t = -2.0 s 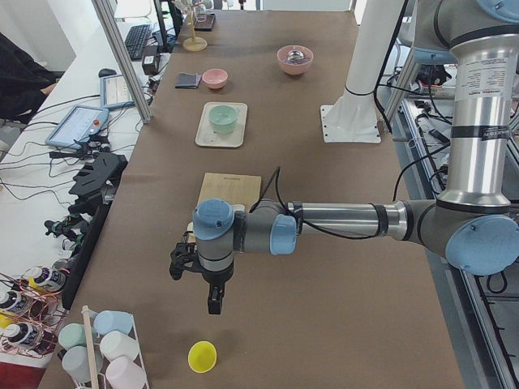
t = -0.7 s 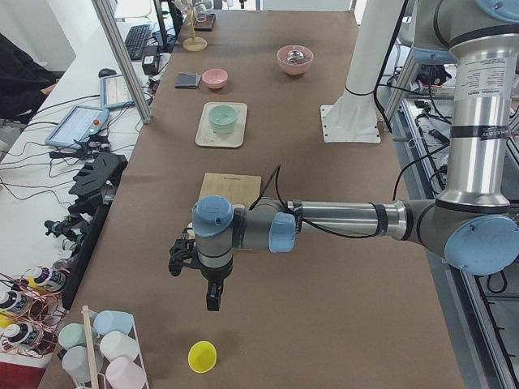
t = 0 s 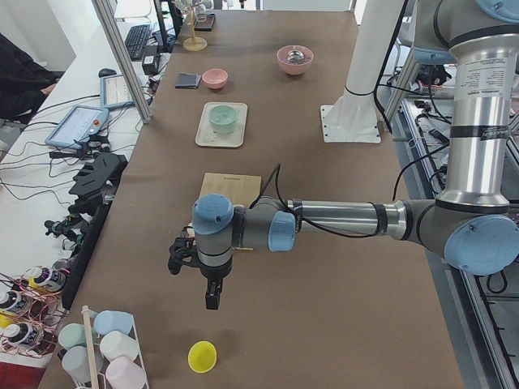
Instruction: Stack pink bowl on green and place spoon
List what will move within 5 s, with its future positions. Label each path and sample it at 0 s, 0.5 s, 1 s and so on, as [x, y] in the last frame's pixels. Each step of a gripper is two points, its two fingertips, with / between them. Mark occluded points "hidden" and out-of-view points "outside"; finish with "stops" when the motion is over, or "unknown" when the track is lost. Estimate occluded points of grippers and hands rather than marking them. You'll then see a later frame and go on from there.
small pink bowl: [215, 79] [215, 79] [215, 79] [215, 79] [215, 79] [215, 79] [215, 79] [215, 79] [215, 79] [211, 73] [207, 69]
robot's left gripper: [215, 305]/[220, 275] [215, 305]/[221, 274] [213, 302]/[219, 272] [203, 291]/[210, 262] [189, 271]/[196, 242] [191, 255]/[196, 227] [182, 240]/[190, 213] [180, 241]/[188, 214] [181, 241]/[189, 214] [183, 244]/[190, 217] [184, 229]/[190, 205]
robot's right gripper: [244, 10]/[246, 3] [244, 9]/[246, 2] [244, 9]/[246, 2] [237, 9]/[239, 3] [227, 24]/[228, 17] [222, 45]/[223, 38] [221, 61]/[222, 54] [218, 74]/[220, 67] [219, 76]/[221, 71] [218, 70]/[218, 70] [211, 65]/[211, 65]

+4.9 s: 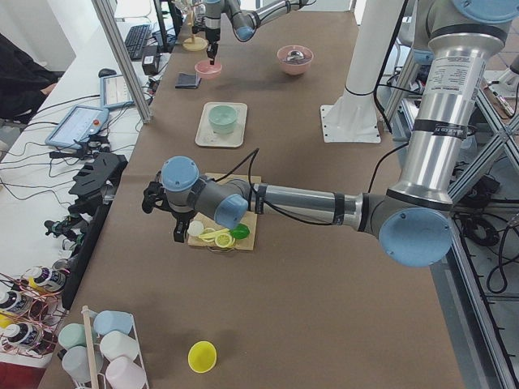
small pink bowl: [208, 70] [203, 69] [198, 68] [197, 67] [198, 68] [198, 68] [197, 67] [199, 69] [209, 85] [217, 98] [220, 105]
white spoon: hidden hidden [228, 207] [228, 207] [228, 206] [229, 205] [228, 192] [227, 175] [221, 149] [217, 136] [216, 140]
robot's left gripper: [183, 236]/[191, 211] [192, 214]/[196, 193] [205, 204]/[209, 185] [214, 207]/[217, 191] [217, 211]/[220, 197] [220, 209]/[222, 201] [223, 205]/[223, 203] [219, 175]/[219, 173] [210, 137]/[210, 136] stops
robot's right gripper: [213, 65]/[213, 65] [207, 64]/[208, 64] [203, 64]/[204, 64] [203, 64]/[203, 64] [203, 64]/[203, 64] [204, 65]/[204, 64] [204, 65]/[204, 64] [203, 63]/[203, 63] [210, 78]/[211, 78] [222, 97]/[222, 96] [224, 102]/[225, 102]

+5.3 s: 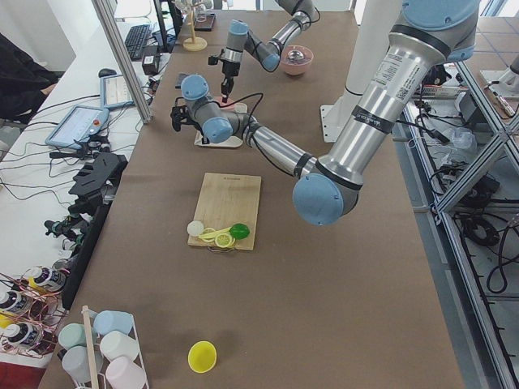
white spoon: [216, 143] [216, 143] [214, 133] [212, 122] [212, 113] [214, 106] [215, 104] [217, 112] stops
robot's left gripper: [208, 140]/[208, 139] [208, 141]/[208, 139] [208, 141]/[208, 140] [206, 129]/[206, 127] [205, 108]/[205, 107] [208, 99]/[208, 98] [209, 103]/[209, 100] [207, 113]/[212, 96] [190, 157]/[197, 139] [170, 231]/[181, 213] [182, 277]/[190, 249]
robot's right gripper: [224, 103]/[224, 103] [224, 104]/[224, 104] [222, 104]/[224, 103] [212, 90]/[217, 87] [205, 75]/[211, 72] [204, 71]/[210, 69] [204, 71]/[210, 68] [202, 65]/[209, 62] [207, 50]/[210, 42] [225, 20]/[225, 11] [240, 8]/[240, 0]

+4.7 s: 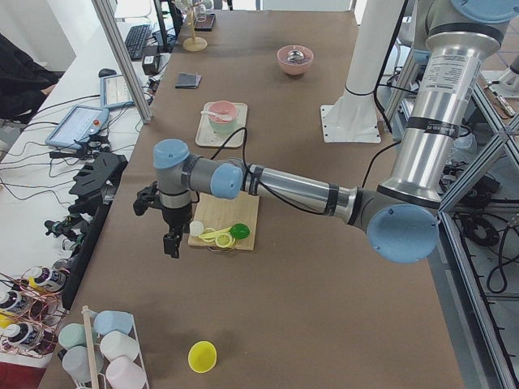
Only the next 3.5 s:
robot's left gripper: [176, 257]/[186, 235] [185, 286]/[193, 257] [192, 295]/[200, 265] [197, 291]/[204, 261] stops

